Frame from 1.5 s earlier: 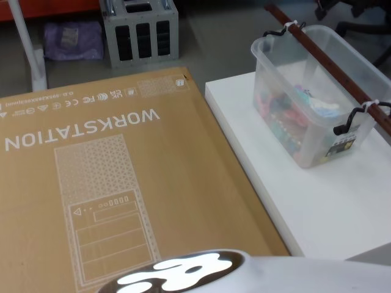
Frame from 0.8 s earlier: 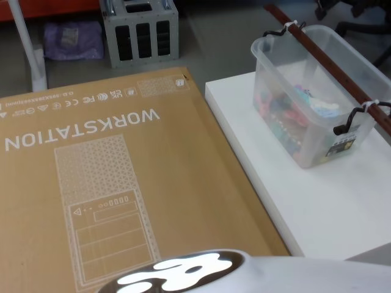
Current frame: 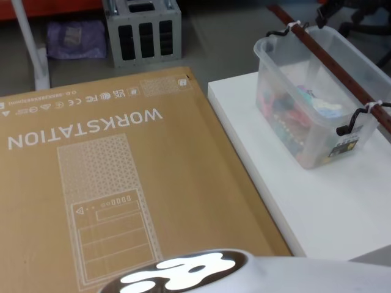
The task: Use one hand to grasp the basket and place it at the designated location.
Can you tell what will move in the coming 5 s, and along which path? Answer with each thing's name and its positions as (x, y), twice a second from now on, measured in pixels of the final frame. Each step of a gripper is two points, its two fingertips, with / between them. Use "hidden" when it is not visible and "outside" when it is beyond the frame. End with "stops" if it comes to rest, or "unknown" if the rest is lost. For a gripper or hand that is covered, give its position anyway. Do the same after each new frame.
clear plastic basket with brown handle bar: (323, 95) (323, 95) (323, 95) (323, 95) (323, 95) (323, 95) (323, 95) (323, 95) (323, 95) (323, 95) (321, 78)
black two-finger gripper: (320, 26)/(355, 21) (317, 41)/(352, 36) (315, 57)/(349, 50) (312, 73)/(346, 65) (311, 80)/(344, 71) (311, 83)/(344, 74) (310, 82)/(343, 73) (309, 81)/(341, 72) (315, 79)/(335, 73) (320, 76)/(331, 73) (321, 58)/(332, 55)

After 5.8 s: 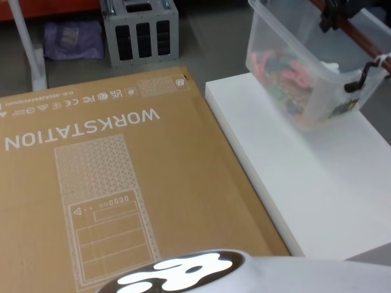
clear plastic basket with brown handle bar: (318, 49) (307, 34) (288, 44) (266, 53) (243, 68) (222, 84) (211, 106) (199, 127) (188, 143) (176, 154) (165, 165)
black two-finger gripper: (323, 30)/(335, 27) (313, 8)/(323, 4) (288, 16)/(296, 10) (270, 25)/(276, 18) (247, 45)/(251, 36) (226, 65)/(229, 55) (215, 88)/(217, 78) (204, 112)/(205, 101) (192, 129)/(192, 117) (181, 141)/(180, 130) (170, 154)/(168, 143)

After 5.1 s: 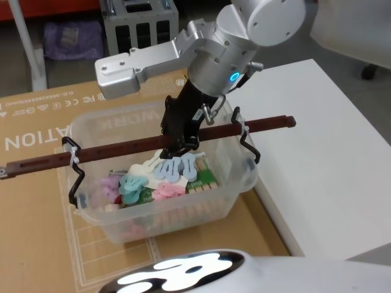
clear plastic basket with brown handle bar: (162, 167) (166, 172) (170, 182) (171, 184) (173, 185) stops
black two-finger gripper: (167, 157)/(166, 145) (168, 161)/(166, 149) (173, 172)/(170, 159) (174, 174)/(170, 157) (176, 176)/(169, 154) (176, 175)/(167, 144) (178, 163)/(168, 124) (180, 134)/(174, 95) (183, 111)/(181, 73) (185, 104)/(182, 65) (184, 109)/(182, 70)

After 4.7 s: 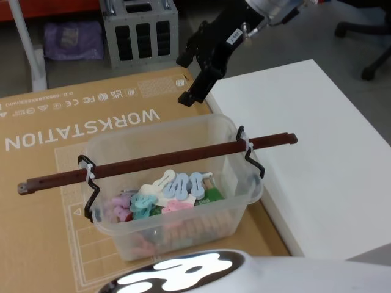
clear plastic basket with brown handle bar: (173, 186) (173, 186) (173, 186) (173, 186) (173, 186) (173, 186) (173, 186) (173, 186) (173, 185) (172, 182) (172, 175)
black two-finger gripper: (185, 103)/(182, 64) (184, 113)/(181, 73) (186, 130)/(182, 90) (190, 154)/(183, 114) (190, 172)/(182, 132) (190, 184)/(181, 144) (190, 189)/(181, 150) (190, 186)/(183, 152) (189, 175)/(185, 156) (186, 168)/(185, 157) (183, 162)/(183, 150)

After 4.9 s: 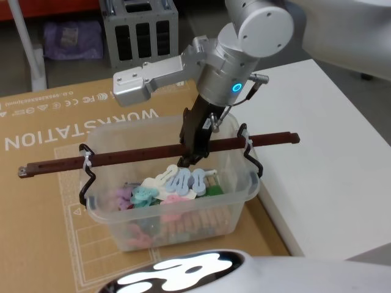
clear plastic basket with brown handle bar: (171, 179) (174, 160) (173, 130) (180, 101) (200, 65) (234, 44) (260, 35) (282, 35) (303, 35) (318, 42) (315, 54)
black two-finger gripper: (184, 165)/(183, 154) (180, 146)/(181, 134) (180, 114)/(183, 103) (186, 80)/(190, 70) (208, 33)/(214, 25) (238, 13)/(246, 8) (262, 5)/(272, 1) (282, 5)/(293, 1) (303, 5)/(314, 2) (315, 11)/(327, 9) (315, 22)/(327, 20)

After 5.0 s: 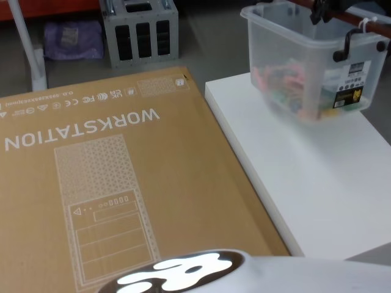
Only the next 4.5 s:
clear plastic basket with brown handle bar: (315, 54) (316, 70) (317, 78) (319, 86) (320, 98) stops
black two-finger gripper: (315, 22)/(327, 20) (313, 38)/(325, 35) (314, 46)/(326, 44) (312, 49)/(328, 45) (307, 48)/(333, 43) (303, 47)/(338, 40) (302, 48)/(336, 41) (310, 31)/(345, 25) (315, 22)/(351, 16) (315, 21)/(351, 15)

